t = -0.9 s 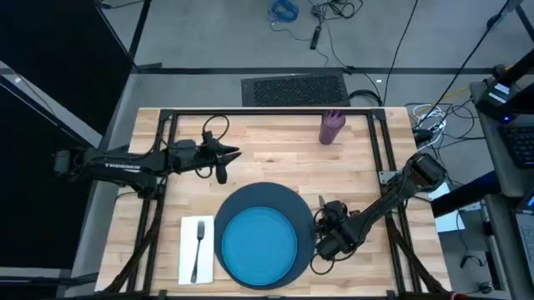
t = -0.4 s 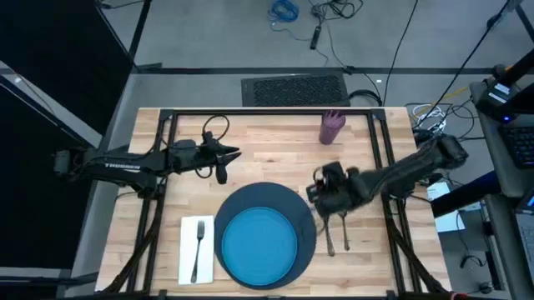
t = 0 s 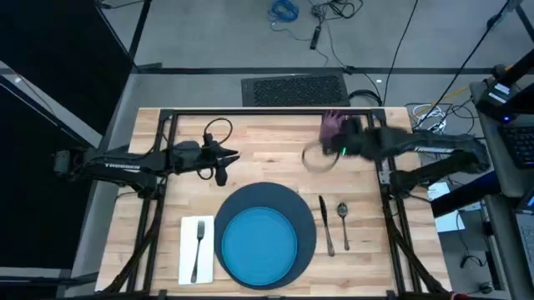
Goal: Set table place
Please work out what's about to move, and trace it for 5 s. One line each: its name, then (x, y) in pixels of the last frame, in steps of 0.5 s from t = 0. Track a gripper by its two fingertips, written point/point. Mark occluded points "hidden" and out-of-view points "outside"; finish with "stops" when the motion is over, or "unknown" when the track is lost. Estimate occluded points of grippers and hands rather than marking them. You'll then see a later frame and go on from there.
purple cup: (331, 127) (331, 127) (330, 127) (320, 143) (310, 159) (306, 168) stops
left gripper: (239, 152)/(240, 156) (228, 151)/(229, 156) (223, 148)/(224, 153) (222, 146)/(224, 151) (221, 144)/(224, 149) (221, 144)/(224, 149) (221, 145)/(224, 149) (221, 145)/(223, 150) (220, 144)/(223, 149) (192, 135)/(194, 140) (195, 142)/(198, 147)
right gripper: (329, 148)/(337, 151) (331, 122)/(338, 127) (332, 120)/(337, 127) (322, 137)/(327, 143) (312, 154)/(316, 159) (308, 163)/(312, 167) (307, 164)/(312, 169) (305, 159)/(313, 166) (301, 150)/(313, 160) (334, 161)/(334, 172) (327, 183)/(329, 194)

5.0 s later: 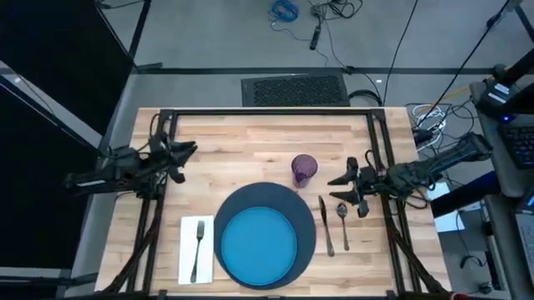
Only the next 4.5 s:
left gripper: (195, 142)/(198, 147) (198, 144)/(200, 149) (200, 146)/(203, 151) (199, 143)/(202, 148) (198, 140)/(201, 145) (201, 150)/(202, 155) (204, 158)/(205, 164) (210, 162)/(210, 168) stops

